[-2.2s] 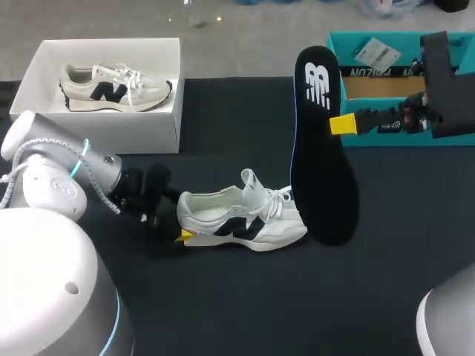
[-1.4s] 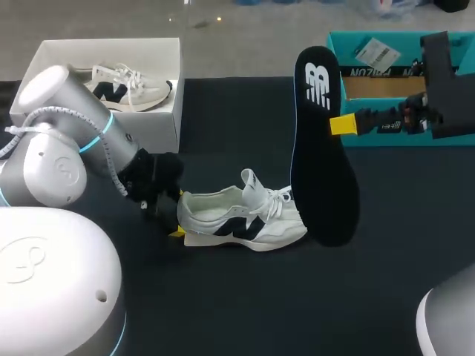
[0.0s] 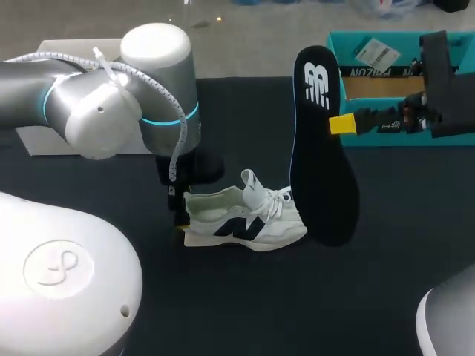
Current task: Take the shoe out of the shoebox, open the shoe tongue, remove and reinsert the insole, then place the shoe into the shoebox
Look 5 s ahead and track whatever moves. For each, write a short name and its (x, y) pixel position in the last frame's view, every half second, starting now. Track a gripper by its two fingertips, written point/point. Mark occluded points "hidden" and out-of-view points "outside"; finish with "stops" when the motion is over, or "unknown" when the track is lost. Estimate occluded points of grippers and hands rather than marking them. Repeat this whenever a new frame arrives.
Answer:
white sneaker: (243, 217) (243, 217) (243, 217) (243, 217) (243, 216) (240, 215) (232, 213) (226, 210) (221, 208) (223, 206) (231, 204)
robot's left gripper: (185, 196)/(184, 227) (186, 195)/(186, 226) (196, 179)/(196, 211) (217, 167)/(216, 198) (237, 183)/(236, 198) (234, 198)/(234, 200) (226, 199)/(226, 200) (225, 195)/(224, 196) (221, 192)/(219, 193) (228, 184)/(226, 184) (235, 183)/(233, 183)

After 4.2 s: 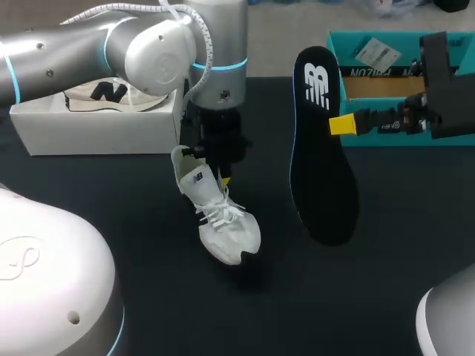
white sneaker: (218, 207) (226, 205) (234, 203) (241, 202) (242, 204) stops
black and blue insole: (322, 149) (322, 149) (322, 149) (322, 149) (324, 146) (326, 142) (337, 123) (341, 95) (339, 85) (338, 74) (338, 62)
robot's left gripper: (220, 189)/(217, 189) (230, 184)/(228, 183) (240, 182)/(238, 182) (250, 189)/(248, 188) (258, 194)/(253, 192) (286, 160)/(253, 156) (290, 114)/(251, 121) (287, 104)/(247, 114) (302, 79)/(264, 100) (301, 49)/(269, 82) (299, 34)/(278, 73)
robot's right gripper: (331, 127)/(332, 127) (331, 127)/(332, 127) (331, 127)/(332, 127) (332, 127)/(332, 127) (332, 127)/(332, 127) (332, 127)/(332, 127) (353, 98)/(354, 99) (356, 71)/(356, 71) (371, 56)/(371, 57) (376, 52)/(376, 53) (356, 39)/(356, 39)

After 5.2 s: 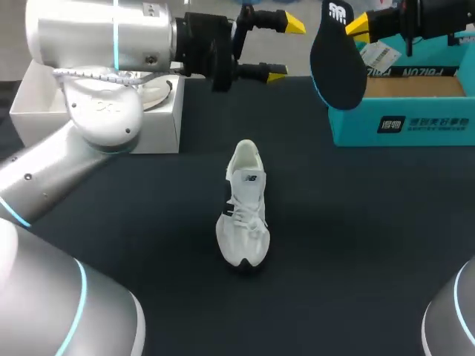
black and blue insole: (338, 58) (323, 59) (308, 60) (307, 61) (295, 58) (283, 55) (280, 57) (282, 57) (285, 55) (283, 53) (281, 51)
robot's left gripper: (303, 33)/(290, 69) (311, 33)/(308, 66) (312, 56)/(309, 68) (309, 63)/(308, 65) (293, 59)/(292, 62) (282, 56)/(282, 59) (280, 62)/(280, 65) (280, 58)/(280, 61) (285, 51)/(285, 55) (281, 41)/(281, 45) (278, 39)/(278, 41)
robot's right gripper: (344, 32)/(344, 33) (318, 36)/(319, 37) (317, 35)/(318, 35) (320, 35)/(321, 38) (341, 17)/(343, 46) (365, 31)/(363, 68) (361, 43)/(363, 76) (361, 39)/(364, 73) stops

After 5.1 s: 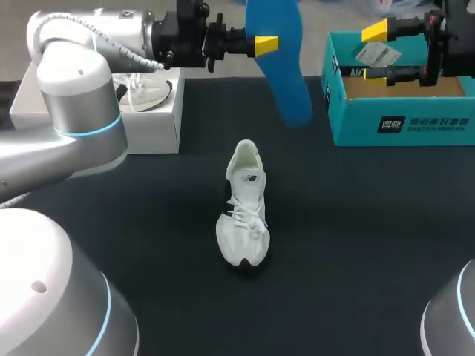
black and blue insole: (281, 50) (280, 60) (282, 73) (286, 87) (288, 92) (292, 94) (290, 92) (289, 94) (289, 95) (286, 99) (286, 101)
robot's left gripper: (277, 41)/(277, 43) (274, 42)/(273, 43) (281, 57)/(281, 56) (284, 69)/(284, 67) (285, 67)/(285, 65) (287, 71)/(287, 68) (285, 71)/(285, 68) (284, 73)/(285, 70) (286, 74)/(286, 71) (281, 80)/(281, 77) (283, 79)/(283, 77)
robot's right gripper: (361, 39)/(364, 73) (361, 39)/(364, 73) (361, 39)/(364, 73) (361, 39)/(364, 73) (361, 39)/(364, 73) (337, 32)/(355, 61) (322, 37)/(357, 54) (310, 39)/(354, 47) (272, 59)/(325, 65) (267, 54)/(321, 52) (260, 60)/(315, 58)

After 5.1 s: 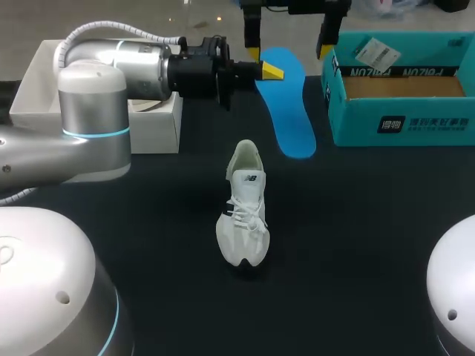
black and blue insole: (286, 101) (281, 100) (278, 101) (277, 101) (278, 100) (279, 100) (277, 100) (275, 95) (275, 88) (276, 79) (278, 70)
robot's left gripper: (282, 80)/(283, 77) (279, 78)/(279, 75) (275, 79)/(275, 76) (274, 80)/(274, 77) (275, 79)/(275, 76) (278, 78)/(278, 75) (277, 79)/(277, 76) (276, 74)/(276, 71) (277, 68)/(276, 65) (278, 44)/(278, 42) (283, 45)/(283, 45)
robot's right gripper: (260, 59)/(315, 57) (260, 57)/(315, 59) (282, 55)/(331, 69) (300, 50)/(336, 74) (324, 63)/(344, 97) (339, 56)/(331, 90) (344, 61)/(333, 95) (341, 67)/(336, 101) stops

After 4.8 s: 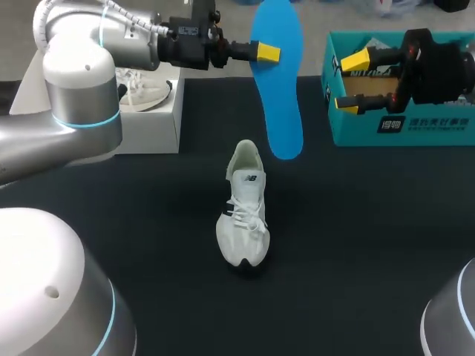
black and blue insole: (278, 74) (279, 64) (281, 53) (282, 43) (283, 43) (282, 45) (282, 47) (281, 49) (285, 58) (288, 65) (292, 66)
robot's left gripper: (279, 56)/(279, 55) (286, 38)/(286, 38) (280, 46)/(280, 48) (282, 40)/(281, 43) (281, 41)/(281, 44) (282, 40)/(282, 43) (284, 50)/(284, 54) (282, 55)/(282, 58) (287, 64)/(287, 67) (289, 72)/(289, 75) (292, 69)/(292, 72)
robot's right gripper: (341, 69)/(336, 102) (341, 68)/(336, 102) (341, 69)/(336, 102) (341, 69)/(336, 102) (341, 68)/(336, 102) (341, 68)/(336, 102) (341, 68)/(336, 102) (341, 68)/(336, 102) (331, 64)/(329, 94) (308, 53)/(309, 73) (303, 69)/(303, 70)

